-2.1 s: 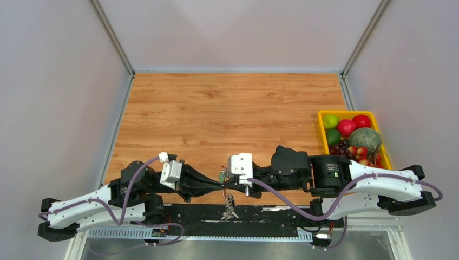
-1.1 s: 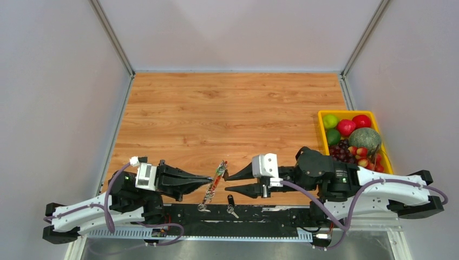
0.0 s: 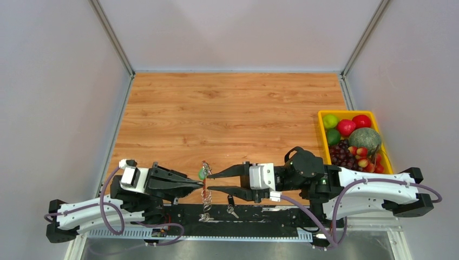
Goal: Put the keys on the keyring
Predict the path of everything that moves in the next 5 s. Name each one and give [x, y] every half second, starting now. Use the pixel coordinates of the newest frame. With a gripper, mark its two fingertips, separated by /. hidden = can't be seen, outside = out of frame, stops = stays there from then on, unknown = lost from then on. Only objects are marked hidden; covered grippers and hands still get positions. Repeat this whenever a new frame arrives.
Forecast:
keyring with green and red tags and chain: [206, 189] [205, 191] [204, 191] [204, 184] [209, 182] [206, 179] [209, 179] [224, 188] [219, 183] [209, 184] [208, 186]
robot's left gripper: [201, 184]/[201, 184] [201, 185]/[201, 185] [201, 184]/[201, 184] [201, 177]/[201, 177] [202, 175]/[202, 175] [200, 175]/[200, 175] [203, 171]/[203, 176] [222, 179]/[222, 179] [217, 177]/[217, 177] [207, 177]/[207, 177] [204, 181]/[204, 181]
robot's right gripper: [207, 186]/[207, 177] [205, 187]/[204, 178] [204, 186]/[203, 178] [204, 181]/[204, 175] [204, 178]/[204, 176] [201, 175]/[201, 175] [204, 171]/[204, 171] [205, 172]/[205, 172] [220, 172]/[220, 169] [219, 188]/[219, 176] [211, 189]/[211, 176]

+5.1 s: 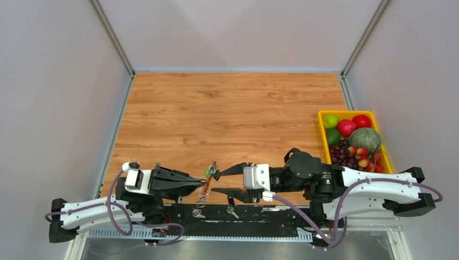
keyring with green and red tags and chain: [207, 186] [207, 188] [206, 189] [205, 188] [206, 185] [212, 184] [224, 182] [235, 178] [243, 174] [252, 170] [255, 167]
robot's left gripper: [203, 182]/[203, 182] [204, 182]/[204, 182] [203, 182]/[203, 182] [200, 183]/[200, 183] [201, 175]/[199, 186] [199, 163]/[198, 179] [210, 164]/[210, 178] [222, 165]/[225, 175] [221, 189]/[227, 195] [219, 202]/[227, 206] [226, 203]/[232, 206]
robot's right gripper: [211, 188]/[211, 175] [208, 187]/[207, 175] [205, 185]/[205, 178] [202, 181]/[202, 181] [204, 178]/[204, 178] [210, 181]/[210, 181] [226, 176]/[226, 176] [253, 159]/[253, 159] [257, 159]/[257, 159] stops

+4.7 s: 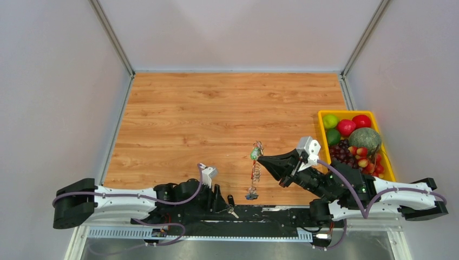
keyring with green and red tags and chain: [255, 168] [256, 167] [258, 165] [259, 165] [259, 166] [257, 166] [246, 180] [239, 192] [234, 191] [230, 184] [228, 179]
silver key with black tag: [232, 206] [232, 206] [232, 206] [233, 203] [233, 198] [229, 190] [226, 178] [227, 176] [225, 179] [221, 178] [218, 175]
robot's left gripper: [222, 203]/[229, 206] [227, 203]/[232, 206] [229, 203]/[234, 205] [231, 203]/[232, 204] [230, 203]/[230, 203] [228, 184]/[228, 184] [222, 171]/[222, 171] [226, 171]/[226, 171] [222, 175]/[222, 175] [216, 174]/[216, 174] [215, 170]/[215, 170]
robot's right gripper: [258, 159]/[258, 159] [258, 159]/[258, 159] [261, 158]/[261, 158] [263, 158]/[263, 158] [263, 158]/[263, 158] [260, 160]/[260, 160] [248, 174]/[248, 174] [241, 191]/[241, 191] [237, 191]/[237, 191] [233, 177]/[233, 177] [229, 174]/[229, 174]

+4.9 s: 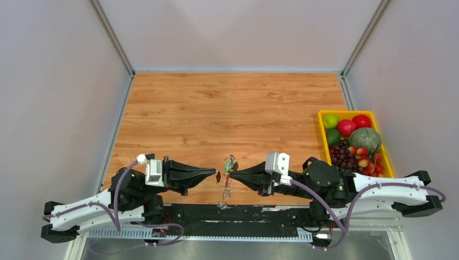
keyring with green and red tags and chain: [228, 180] [225, 177] [223, 176] [222, 173] [225, 170] [226, 169] [224, 169] [223, 167] stops
silver key with black tag: [218, 175] [219, 174] [220, 174] [220, 173] [219, 172] [218, 169] [217, 160] [218, 158] [219, 159] stops
robot's left gripper: [215, 171]/[215, 171] [217, 169]/[217, 169] [217, 169]/[217, 169] [217, 169]/[217, 169] [216, 169]/[216, 169] [215, 165]/[215, 165] [214, 156]/[214, 156] [216, 153]/[216, 153] [216, 154]/[216, 154] stops
robot's right gripper: [229, 174]/[229, 174] [228, 171]/[228, 171] [225, 169]/[225, 169] [224, 164]/[224, 164] [224, 163]/[224, 163] [228, 162]/[228, 162] [227, 163]/[227, 163] [224, 159]/[224, 159] [224, 156]/[224, 156] stops

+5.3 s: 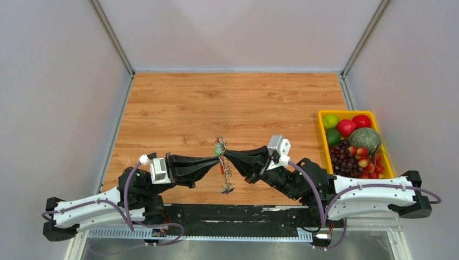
keyring with green and red tags and chain: [224, 164] [223, 165] [224, 167] [223, 169] [224, 170] [225, 171] [226, 172] [231, 176] [230, 181] [230, 186] [229, 186]
silver key with black tag: [222, 164] [222, 162] [222, 163] [221, 165] [223, 166] [225, 168] [227, 169] [231, 173] [230, 179] [230, 183] [229, 184]
robot's left gripper: [218, 159]/[219, 160] [217, 157]/[219, 165] [215, 155]/[217, 166] [218, 159]/[220, 169] [220, 165]/[220, 165] [222, 164]/[222, 164] [225, 165]/[225, 165] [230, 168]/[230, 168] [229, 175]/[229, 175] [228, 181]/[228, 181] [227, 182]/[227, 182]
robot's right gripper: [225, 152]/[225, 152] [224, 154]/[224, 154] [224, 158]/[224, 158] [223, 161]/[223, 161] [222, 162]/[222, 162] [224, 162]/[224, 162] [236, 169]/[238, 162] [236, 176]/[239, 163] [234, 181]/[235, 167] [231, 183]/[231, 172] [232, 184]/[232, 176]

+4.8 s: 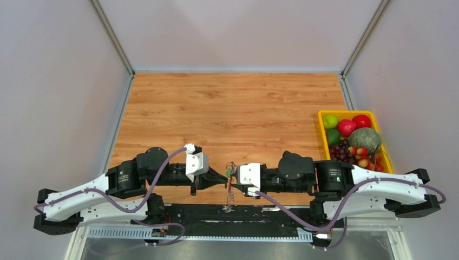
robot's left gripper: [227, 181]/[227, 181] [227, 183]/[227, 183] [226, 184]/[226, 184] [226, 185]/[226, 185] [226, 184]/[226, 184] [224, 182]/[224, 189] [225, 176]/[225, 186] [229, 168]/[229, 178] stops

